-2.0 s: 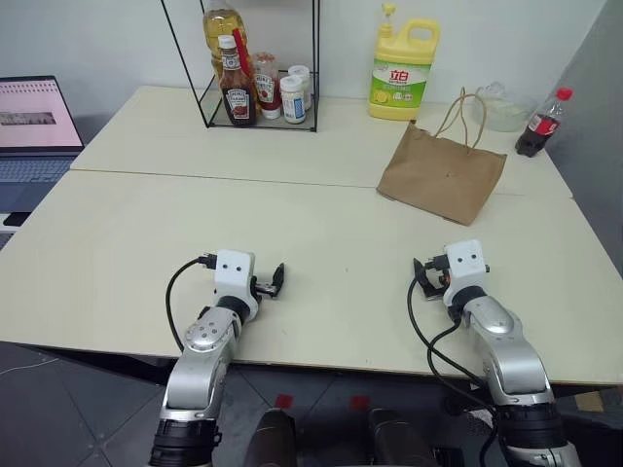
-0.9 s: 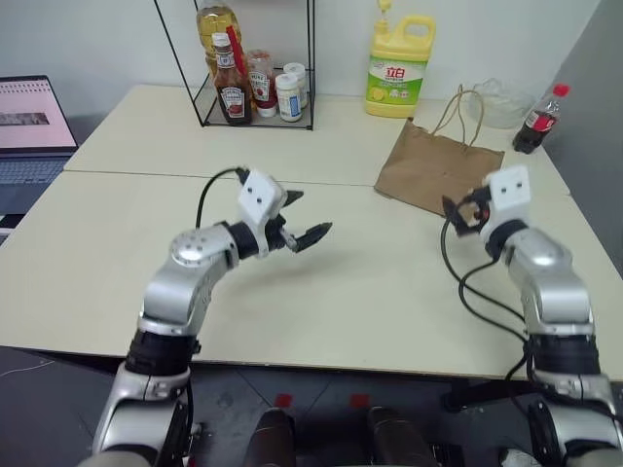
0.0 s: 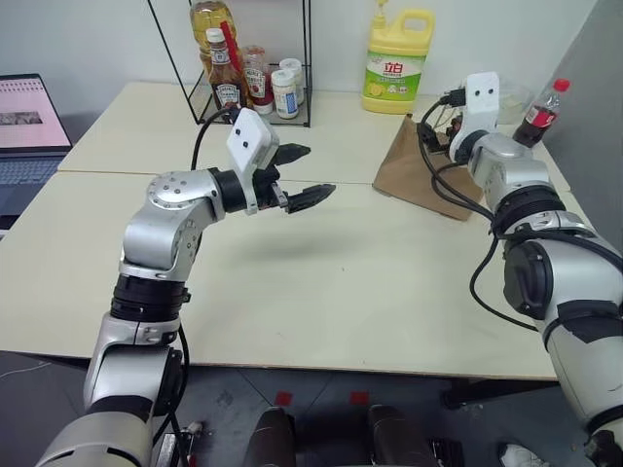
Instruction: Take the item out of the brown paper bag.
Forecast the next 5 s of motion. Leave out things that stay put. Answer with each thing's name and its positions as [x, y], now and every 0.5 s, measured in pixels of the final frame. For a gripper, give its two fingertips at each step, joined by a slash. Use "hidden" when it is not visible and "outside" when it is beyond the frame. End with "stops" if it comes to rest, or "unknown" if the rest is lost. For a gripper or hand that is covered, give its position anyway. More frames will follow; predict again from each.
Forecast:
brown paper bag: [437, 170] [437, 170] [437, 170] [437, 170] [437, 170] [437, 170] [433, 168] [421, 162] [403, 155] [383, 152] [351, 157]
left gripper: [311, 150]/[336, 187] [290, 147]/[319, 183] [289, 147]/[317, 183] [293, 141]/[321, 178] [293, 139]/[321, 175] [292, 137]/[320, 173] [291, 136]/[320, 173] [291, 137]/[320, 174] [288, 139]/[317, 175] [280, 142]/[309, 178] [258, 168]/[290, 199]
right gripper: [421, 125]/[474, 123] [420, 111]/[477, 113] [446, 119]/[504, 120] [426, 117]/[482, 118] [422, 112]/[464, 114] [439, 109]/[456, 110] [443, 107]/[449, 106] [433, 98]/[439, 97] [419, 84]/[424, 81] [399, 74]/[404, 71] [363, 68]/[367, 64]

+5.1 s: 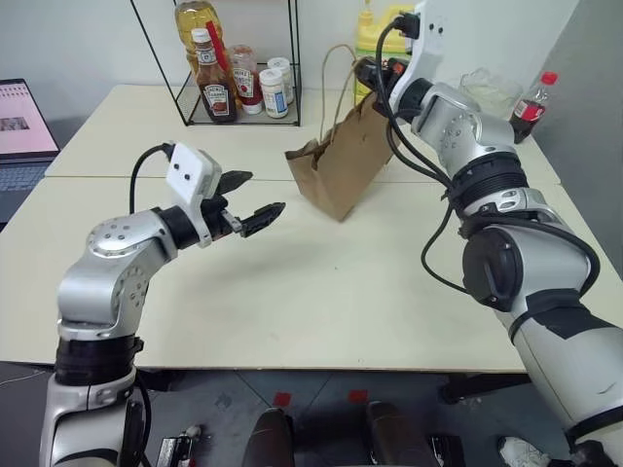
brown paper bag: [344, 159] [308, 155] [285, 171] [274, 182] [267, 185] [279, 195] [291, 204] [296, 207] [300, 209] [307, 210] [311, 210]
left gripper: [253, 174]/[285, 204] [230, 196]/[267, 220] [217, 216]/[259, 233] [201, 215]/[244, 230] [199, 215]/[242, 230] [203, 208]/[245, 225] [209, 205]/[250, 223] [207, 204]/[249, 221] [206, 203]/[248, 219] [209, 196]/[249, 213] [207, 173]/[244, 196]
right gripper: [355, 67]/[359, 63] [315, 62]/[320, 58] [279, 74]/[284, 70] [261, 81]/[266, 77] [254, 77]/[259, 73] [273, 113]/[276, 109] [276, 127]/[280, 124] [277, 141]/[280, 137] [285, 151]/[288, 146] [304, 161]/[312, 152] [336, 186]/[368, 160]

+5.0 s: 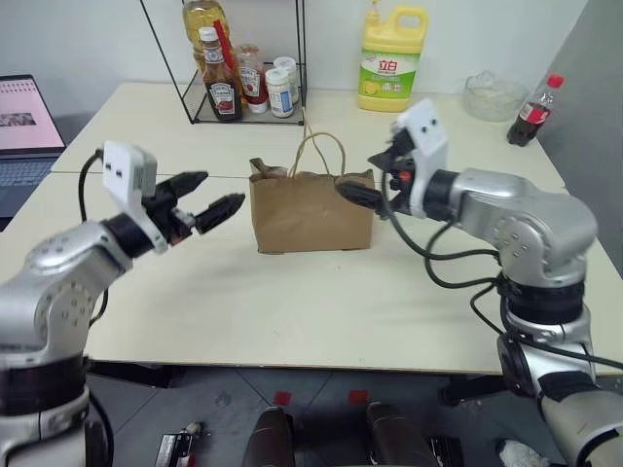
brown paper bag: [311, 210] [311, 210] [313, 215] [317, 235] [320, 261] [316, 280] [321, 277] [322, 276] [323, 271] stops
left gripper: [207, 173]/[244, 196] [240, 131]/[269, 156] [282, 149]/[292, 181] [298, 192]/[305, 230] [303, 244]/[313, 287] [297, 288]/[292, 338] [322, 289]/[305, 338] [340, 304]/[327, 331] [349, 279]/[344, 285] [347, 267]/[345, 272] [348, 265]/[346, 270]
right gripper: [336, 186]/[368, 160] [366, 210]/[406, 190] [409, 222]/[458, 211] [432, 212]/[487, 207] [431, 210]/[486, 208] [421, 219]/[472, 209] [405, 268]/[433, 236] [409, 336]/[416, 288] [393, 378]/[384, 330] [372, 397]/[356, 344] [355, 403]/[335, 343]

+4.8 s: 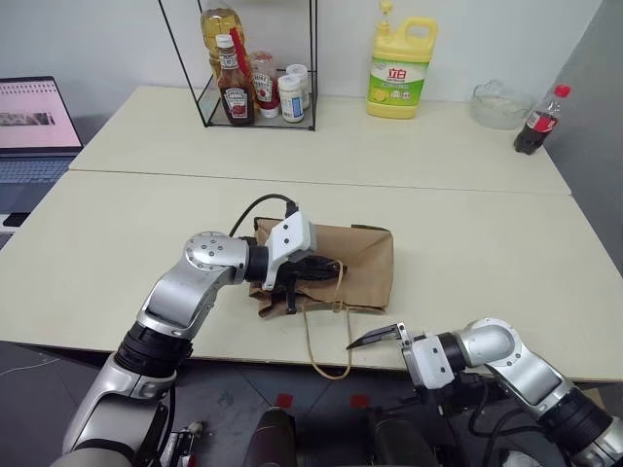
brown paper bag: [323, 268] [324, 267] [324, 264] [324, 261] [323, 250] [323, 237] [320, 224] [321, 218] stops
orange soda bottle: hidden hidden hidden hidden hidden [310, 246] [312, 241] [313, 235] stops
left gripper: [348, 267]/[346, 271] [349, 263]/[347, 269] [350, 259]/[348, 264] [350, 255]/[348, 260] [347, 234]/[346, 239] [337, 165]/[336, 170] [324, 137]/[323, 142] [321, 134]/[320, 139] stops
right gripper: [370, 410]/[347, 348] [332, 392]/[318, 335] [337, 387]/[329, 361] [347, 370]/[344, 366] [354, 336]/[351, 332] [351, 342]/[349, 338] [342, 334]/[340, 326] [351, 327]/[349, 295] [369, 277]/[373, 231] [336, 232]/[343, 193] [284, 207]/[287, 196]

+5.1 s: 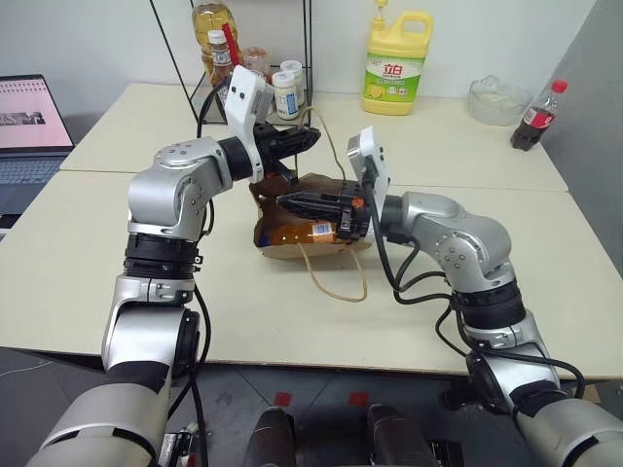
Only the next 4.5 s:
brown paper bag: [316, 217] [322, 223] [328, 230] [328, 230] [327, 223] [329, 213] [338, 209] [341, 206] stops
orange soda bottle: [309, 235] [310, 242] [317, 250] [321, 250] [327, 232] [358, 198] [426, 184] [465, 182] [472, 213] [471, 214]
right gripper: [276, 201]/[278, 197] [308, 224]/[310, 216] [329, 261]/[324, 232] [316, 266]/[314, 233] [327, 250]/[325, 213] [365, 220]/[368, 178] [426, 209]/[443, 164] [456, 203]/[486, 169] [458, 224]/[489, 206] [455, 227]/[491, 210]

